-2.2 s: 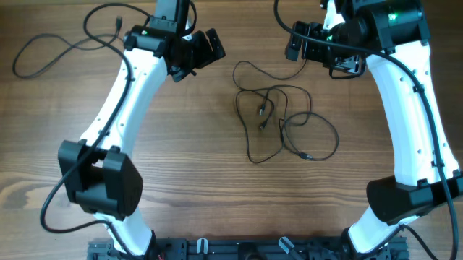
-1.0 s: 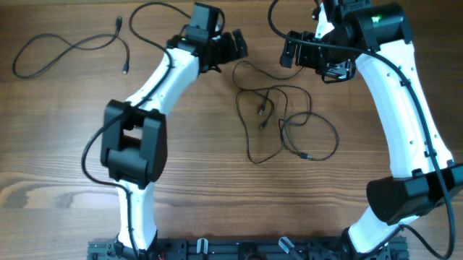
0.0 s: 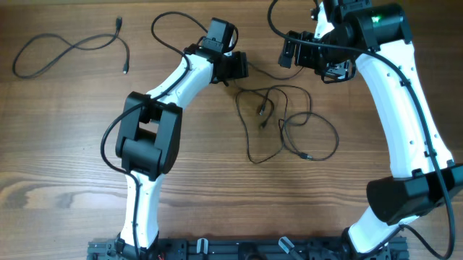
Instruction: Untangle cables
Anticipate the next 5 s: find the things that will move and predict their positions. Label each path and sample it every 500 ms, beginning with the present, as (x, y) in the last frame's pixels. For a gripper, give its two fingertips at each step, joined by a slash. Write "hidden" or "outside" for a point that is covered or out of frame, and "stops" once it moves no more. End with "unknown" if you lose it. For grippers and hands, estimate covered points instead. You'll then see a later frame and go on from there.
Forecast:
long black USB cable: (291, 110) (291, 110) (292, 108) (288, 87) (272, 78) (260, 85) (254, 87) (252, 87) (250, 88) (247, 87) (245, 87)
robot's left gripper: (229, 72)/(247, 69) (237, 75)/(239, 75) (249, 62)/(249, 62) (255, 18)/(255, 18) outside outside outside outside outside outside outside
robot's right gripper: (280, 61)/(317, 71) (279, 61)/(316, 71) (280, 65)/(316, 75) (280, 68)/(317, 77) (267, 83)/(301, 84) (254, 75)/(271, 66) (236, 76)/(255, 63) (243, 68)/(262, 55) (246, 66)/(247, 65) (232, 60)/(246, 51) (227, 75)/(244, 55)

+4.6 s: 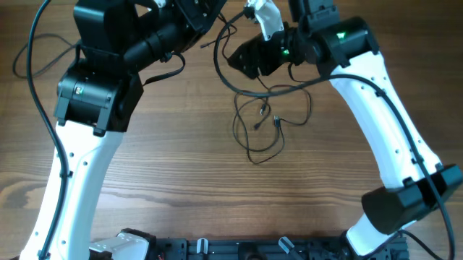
long black USB cable: (246, 87) (245, 87) (240, 85) (231, 84) (212, 87) (227, 94) (222, 87) (203, 99) (199, 104) stops
robot's left gripper: outside outside outside (164, 52)/(190, 19) (99, 85)/(128, 49) (143, 59)/(158, 23) (164, 73)/(176, 42) (169, 68)/(173, 33) (176, 67)/(178, 37) (174, 58)/(175, 45) (174, 53)/(174, 50)
robot's right gripper: (229, 64)/(250, 47) (225, 75)/(240, 57) (229, 64)/(230, 64) (226, 38)/(226, 38) (216, 51)/(216, 51) (236, 34)/(236, 34) (222, 36)/(222, 36) (198, 59)/(199, 59) (176, 69)/(176, 68) stops

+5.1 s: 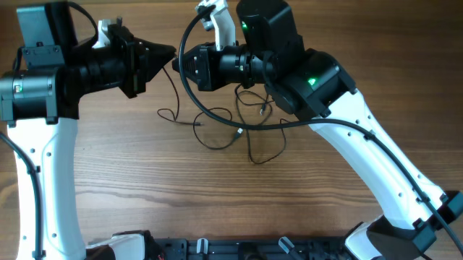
long black USB cable: (197, 107) (192, 108) (149, 105) (74, 108) (74, 121) (71, 118) (69, 116) stops
robot's left gripper: (174, 52)/(174, 51) (161, 50)/(161, 50) (75, 48)/(75, 48) (11, 69)/(11, 69) outside outside outside (33, 135)/(44, 102) (58, 111)/(71, 84) (51, 108)/(62, 86) (12, 135)/(16, 123)
robot's right gripper: (176, 66)/(176, 66) (165, 78)/(193, 70) (173, 84)/(205, 78) (174, 85)/(206, 78) (174, 87)/(207, 79) (175, 88)/(208, 81) (178, 92)/(210, 84) (181, 100)/(213, 87) stops

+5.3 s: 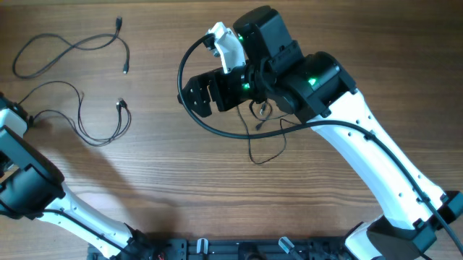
long black USB cable: (69, 115) (69, 115) (69, 115) (69, 115) (67, 119) (59, 127) (58, 126) (56, 124) (56, 123) (57, 118) (59, 117)
robot's left gripper: outside (26, 133)/(35, 113) (41, 134)/(48, 115) (33, 134)/(37, 121) (19, 134)/(19, 134) outside outside/(6, 105) (39, 177)/(50, 146) (54, 179)/(58, 170) (80, 152)/(80, 152) (92, 155)/(99, 128)

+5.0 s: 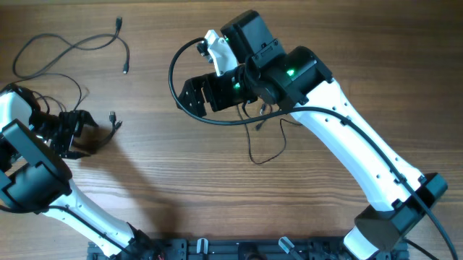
long black USB cable: (59, 117) (59, 117) (59, 117) (59, 117) (58, 119) (55, 125) (54, 126) (54, 126) (54, 126) (54, 125) (54, 120)
robot's left gripper: (92, 155)/(99, 128) (52, 100)/(62, 72) (70, 68)/(85, 55) (55, 88)/(69, 75) (57, 83)/(65, 74) (30, 102)/(41, 87) (24, 101)/(46, 73) (37, 144)/(60, 116) (52, 177)/(64, 148) (62, 166)/(66, 156) (82, 150)/(82, 145)

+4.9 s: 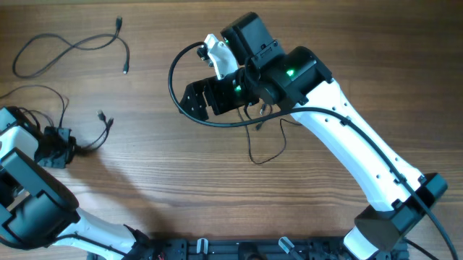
long black USB cable: (54, 121) (55, 112) (55, 101) stops
thin short black cable: (272, 120) (272, 120) (272, 120) (272, 120) (272, 120) (272, 120) (272, 120) (272, 120) (271, 122) (270, 124) (225, 104)
robot's left gripper: (77, 153)/(78, 147) (87, 137)/(86, 132) (99, 120)/(99, 106) (100, 130)/(100, 102) (66, 112)/(70, 77) (135, 131)/(154, 101) (213, 150)/(245, 141) (261, 141)/(293, 157) (266, 147)/(289, 160) (279, 149)/(279, 149) (217, 74)/(217, 74)
robot's right gripper: (181, 110)/(213, 98) (181, 109)/(213, 98) (182, 110)/(213, 99) (183, 111)/(214, 100) (183, 109)/(215, 98) (278, 85)/(315, 91) (340, 72)/(379, 86) (343, 73)/(380, 89) (331, 85)/(364, 102) (328, 86)/(360, 103) (296, 96)/(328, 108)

